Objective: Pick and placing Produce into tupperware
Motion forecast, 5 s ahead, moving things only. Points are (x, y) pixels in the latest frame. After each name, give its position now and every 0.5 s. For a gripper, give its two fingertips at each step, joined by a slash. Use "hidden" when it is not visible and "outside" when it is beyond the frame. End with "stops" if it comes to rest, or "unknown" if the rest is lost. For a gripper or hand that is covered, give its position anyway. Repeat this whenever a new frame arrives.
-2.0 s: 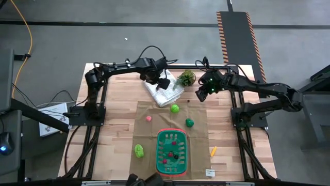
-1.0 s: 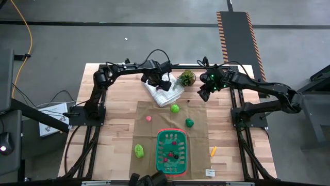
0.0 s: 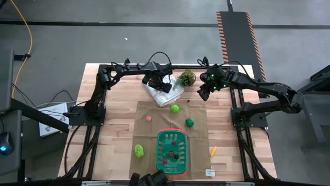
robot's left gripper: (156, 88)/(160, 90) (157, 89)/(159, 90) (159, 90)/(160, 90) (163, 76)/(164, 77) (161, 82)/(162, 83) (162, 84)/(162, 85) (152, 84)/(151, 86) (148, 104)/(147, 106) (145, 114)/(145, 116) (138, 113)/(138, 115) (149, 115)/(150, 117)
robot's right gripper: (197, 92)/(200, 88) (197, 92)/(200, 88) (197, 92)/(200, 88) (197, 93)/(200, 89) (198, 94)/(201, 90) (195, 90)/(198, 88) (194, 92)/(197, 90) (192, 96)/(196, 93) (191, 105)/(194, 102) (191, 108)/(193, 105) (191, 108)/(194, 105)

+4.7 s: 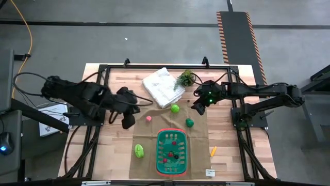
robot's left gripper: (139, 109)/(140, 111) (156, 121)/(156, 122) (167, 131)/(168, 133) (172, 136)/(172, 138) (172, 142)/(172, 144) (171, 145)/(171, 147) (171, 147)/(171, 149) (171, 145)/(171, 149) (176, 140)/(176, 143) (167, 129)/(167, 129) (153, 117)/(153, 117)
robot's right gripper: (191, 108)/(193, 104) (191, 108)/(194, 105) (191, 108)/(193, 105) (193, 111)/(195, 107) (194, 113)/(196, 109) (195, 112)/(197, 108) (195, 112)/(197, 108) (195, 112)/(197, 108) (196, 112)/(198, 108) (203, 110)/(205, 105) (209, 114)/(211, 110)

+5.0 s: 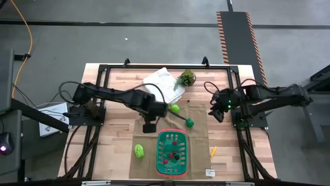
robot's left gripper: (153, 117)/(153, 117) (137, 100)/(137, 101) (130, 108)/(130, 108) (128, 113)/(128, 113) (127, 114)/(127, 114) (127, 113)/(127, 113) (126, 113)/(126, 114) (126, 113)/(126, 113) (128, 113)/(128, 113) (127, 115)/(127, 115) (127, 116)/(127, 116)
robot's right gripper: (209, 114)/(211, 110) (210, 128)/(214, 126) (212, 146)/(218, 146) (208, 144)/(214, 145) (221, 132)/(228, 133) (217, 139)/(223, 140) (216, 138)/(222, 139) (215, 146)/(221, 147) (230, 135)/(237, 136) (223, 142)/(229, 143) (222, 148)/(226, 146)

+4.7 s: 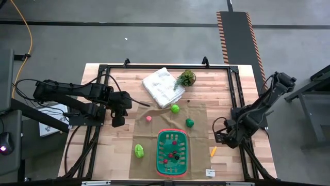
robot's left gripper: (127, 115)/(127, 115) (131, 118)/(131, 118) (148, 115)/(148, 115) (148, 114)/(149, 114) (147, 115)/(147, 115) stops
robot's right gripper: (222, 143)/(228, 143) (224, 148)/(226, 143) (223, 142)/(219, 136) (221, 148)/(216, 144) (218, 153)/(213, 149) (215, 154)/(211, 150) (216, 155)/(212, 151) (216, 153)/(212, 150) (215, 153)/(213, 150) stops

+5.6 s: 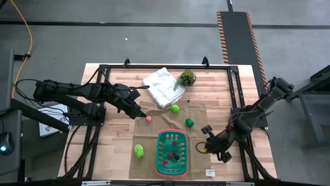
yellow baby corn: (206, 150) (190, 147) (181, 145) hidden hidden hidden hidden hidden (170, 148) stops
robot's left gripper: (146, 116)/(146, 116) (146, 116)/(146, 116) (146, 116)/(146, 116) (139, 122)/(139, 122) (136, 122)/(136, 122) (131, 122)/(131, 122) (131, 122)/(131, 122) (129, 126)/(129, 126) (126, 115)/(126, 115) (129, 114)/(129, 114) (112, 107)/(112, 107)
robot's right gripper: (205, 150)/(205, 148) (190, 140)/(189, 139) (177, 145)/(176, 144) (172, 150)/(172, 148) (171, 151)/(171, 149) (170, 149)/(170, 148) (171, 149)/(171, 147) (168, 145)/(169, 139) (176, 119)/(178, 113) (200, 111)/(203, 106) (206, 107)/(209, 105)

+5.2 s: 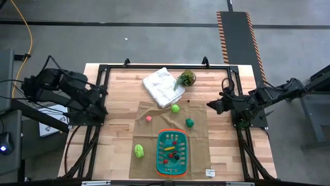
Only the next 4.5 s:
robot's left gripper: (108, 114)/(107, 117) (119, 112)/(110, 121) (128, 121)/(118, 128) (134, 129)/(125, 135) (138, 137)/(128, 142) (141, 140)/(132, 145) (141, 142)/(132, 147) (142, 147)/(133, 151) (142, 147)/(134, 151) (144, 148)/(134, 153)
robot's right gripper: (207, 104)/(209, 103) (210, 101)/(213, 100) (212, 101)/(216, 101) (213, 102)/(217, 101) stops

